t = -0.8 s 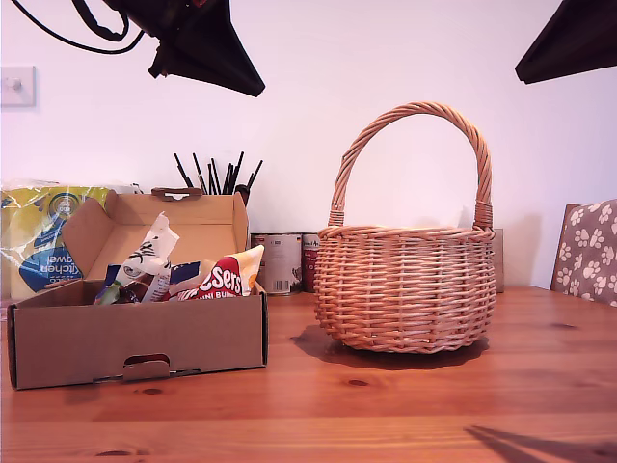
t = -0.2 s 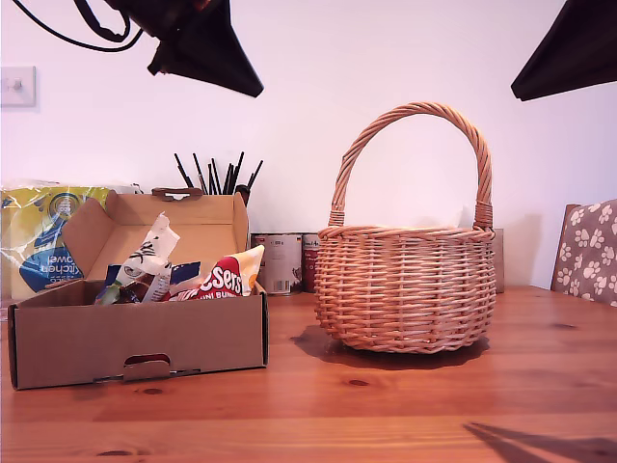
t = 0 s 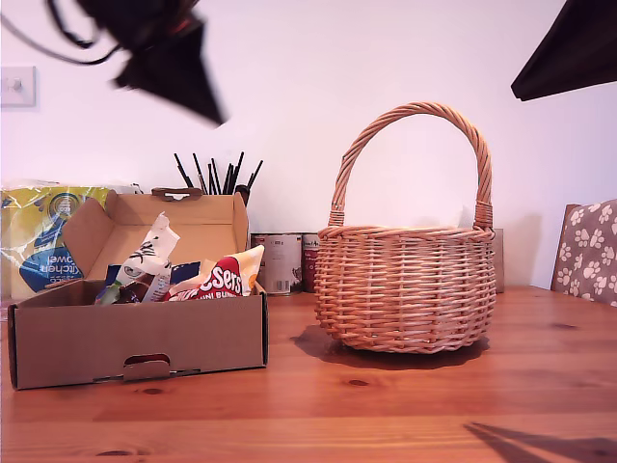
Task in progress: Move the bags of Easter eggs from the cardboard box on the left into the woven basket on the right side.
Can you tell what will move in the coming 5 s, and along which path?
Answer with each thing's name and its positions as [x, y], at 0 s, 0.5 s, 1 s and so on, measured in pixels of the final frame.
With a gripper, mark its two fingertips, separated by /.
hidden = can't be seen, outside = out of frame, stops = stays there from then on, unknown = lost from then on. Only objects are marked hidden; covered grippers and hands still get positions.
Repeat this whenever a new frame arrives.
white and clear bag of chocolate eggs: [139, 273] [139, 273] [139, 273] [135, 275] [116, 277] [110, 277] [130, 227] [226, 151] [349, 122] hidden hidden
left gripper: [218, 124]/[225, 120] [173, 156]/[209, 152] [128, 188]/[193, 184] [100, 263]/[174, 263] [87, 281]/[148, 290] [109, 280]/[136, 286] [138, 225]/[151, 225] [237, 131]/[246, 127] [357, 104]/[364, 99] [369, 106]/[376, 101] [368, 111]/[375, 104]
right gripper: [521, 100]/[512, 88] [520, 101]/[511, 88] [520, 101]/[511, 89] [520, 101]/[511, 89] [520, 101]/[511, 89] [520, 101]/[511, 89] [520, 101]/[511, 89] [520, 101]/[511, 89] [587, 85]/[579, 74] [600, 82]/[590, 71] [605, 81]/[595, 69]

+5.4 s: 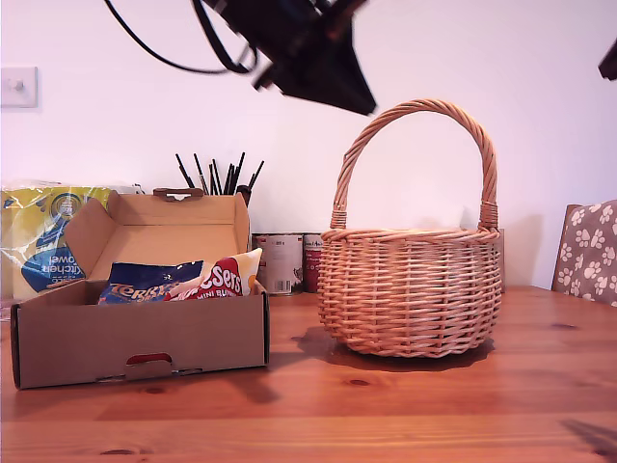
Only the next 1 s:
left gripper: [367, 114]/[375, 107] [274, 152]/[282, 145] [177, 199]/[185, 193]
right gripper: [608, 80]/[599, 68] [593, 73]/[584, 61] [594, 79]/[584, 67]

